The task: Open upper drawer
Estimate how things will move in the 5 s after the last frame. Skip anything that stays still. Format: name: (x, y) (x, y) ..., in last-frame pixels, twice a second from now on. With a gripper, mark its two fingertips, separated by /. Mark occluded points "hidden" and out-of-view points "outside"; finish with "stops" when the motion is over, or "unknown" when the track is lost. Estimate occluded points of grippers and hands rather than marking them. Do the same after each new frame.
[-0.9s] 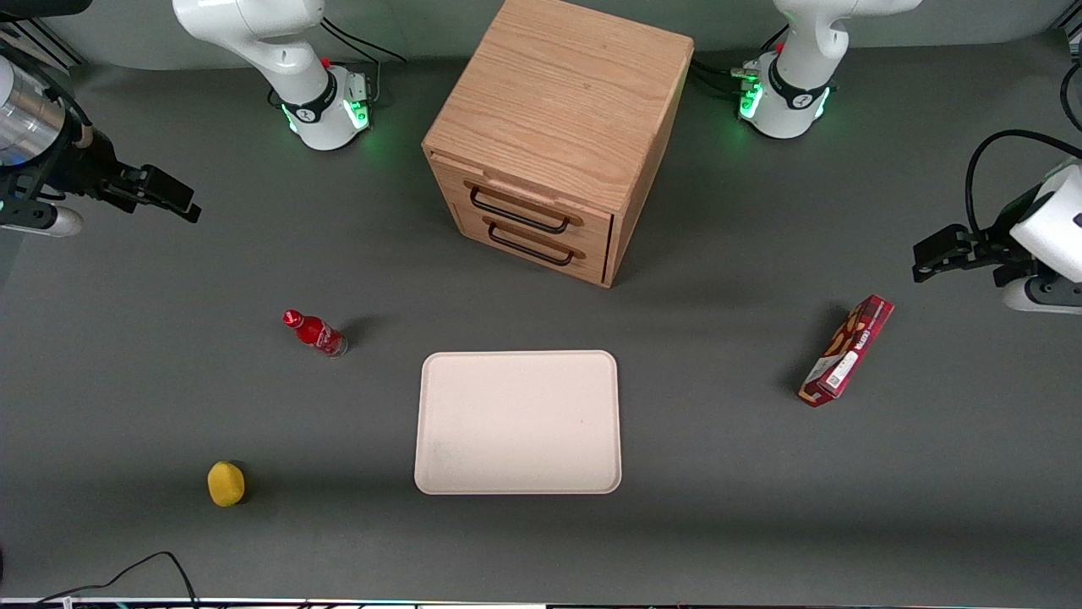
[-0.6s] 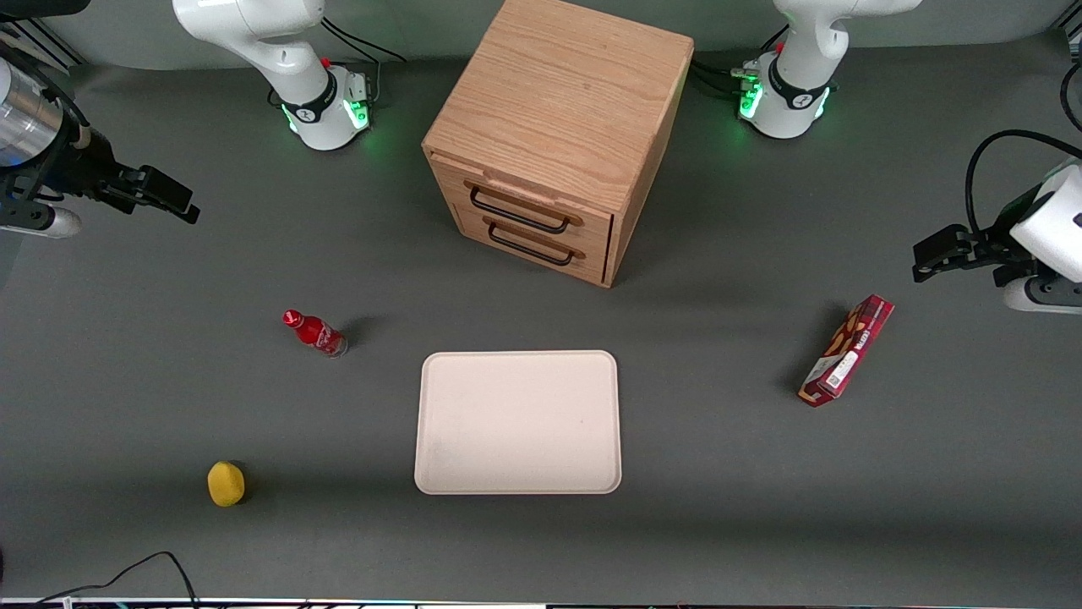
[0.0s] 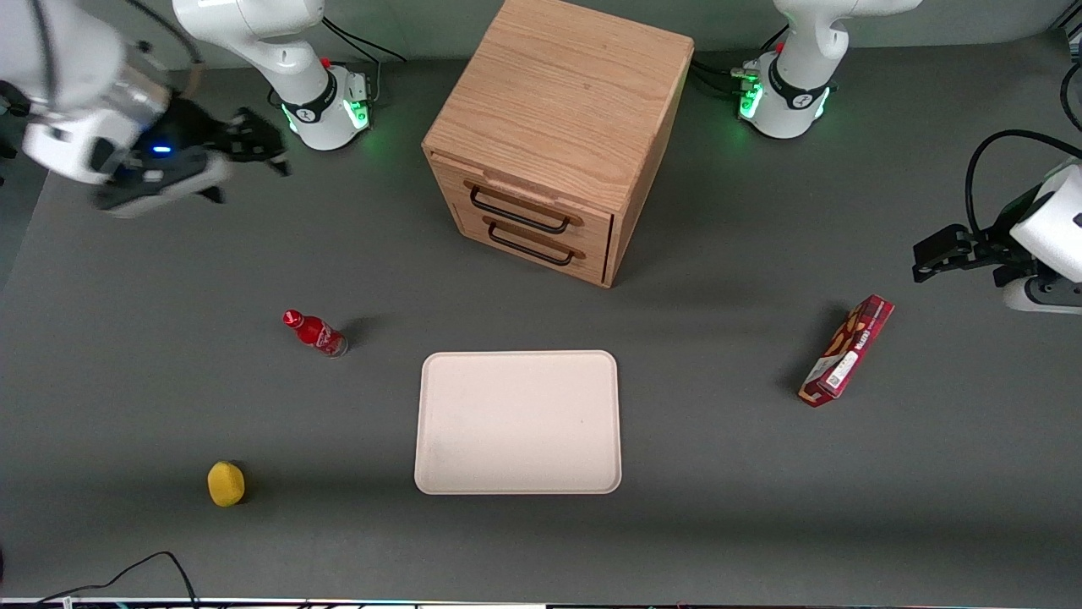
wooden upper drawer with black handle: (549, 140) (549, 140) (549, 140) (549, 140) (549, 140) (549, 140) (541, 161) (529, 188) (514, 219) (501, 249) (492, 269)
gripper: (222, 196)/(283, 172) (386, 224)/(427, 182) (473, 261)/(505, 217) (487, 258)/(518, 213) (490, 257)/(520, 213) (492, 261)/(521, 218) (485, 287)/(516, 244) (471, 317)/(504, 275) (457, 347)/(491, 305) (436, 380)/(470, 337) (414, 409)/(448, 364)

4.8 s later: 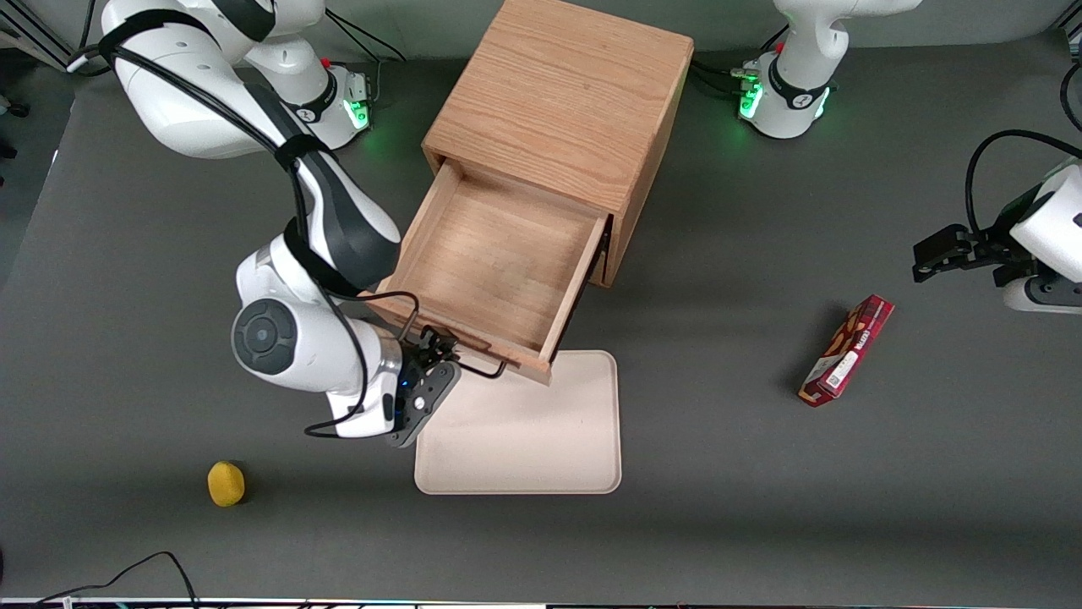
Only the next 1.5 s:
gripper: (421, 402)/(455, 357) (397, 405)/(432, 356) (276, 305)/(339, 261) (141, 221)/(214, 213)

